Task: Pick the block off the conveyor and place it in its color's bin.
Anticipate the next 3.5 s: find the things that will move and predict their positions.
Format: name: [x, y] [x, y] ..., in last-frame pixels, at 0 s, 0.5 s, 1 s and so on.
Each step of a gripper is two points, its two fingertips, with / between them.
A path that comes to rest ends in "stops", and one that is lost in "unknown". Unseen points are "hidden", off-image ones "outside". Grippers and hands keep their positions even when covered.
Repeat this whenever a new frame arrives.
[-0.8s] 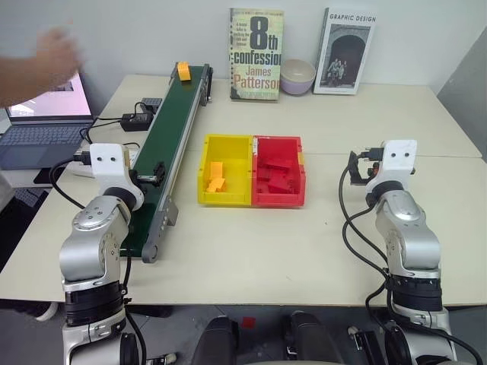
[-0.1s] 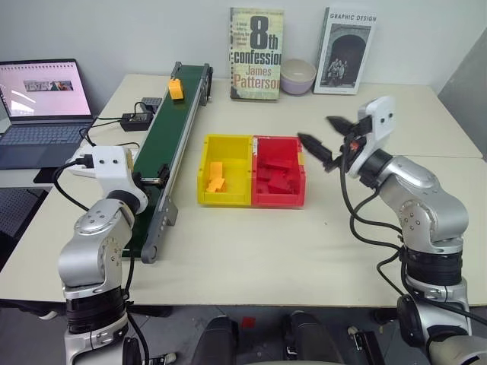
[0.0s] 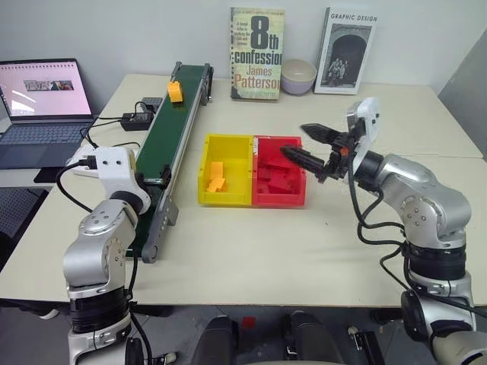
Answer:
yellow-orange block: [175, 91] [167, 109] [158, 128] [150, 146] [144, 164] [155, 140] [214, 146] [232, 172]
left gripper: [119, 176]/[164, 174] [124, 171]/[168, 169] [128, 166]/[171, 165] [131, 163]/[167, 162] [133, 167]/[155, 165] [147, 139]/[167, 141] [215, 139]/[231, 151] [221, 142]/[238, 163]
right gripper: [280, 148]/[301, 126] [269, 160]/[288, 134] [258, 172]/[275, 141] [253, 179]/[269, 145] [257, 177]/[274, 143] [267, 170]/[286, 137] [275, 177]/[298, 146] [280, 181]/[304, 149]

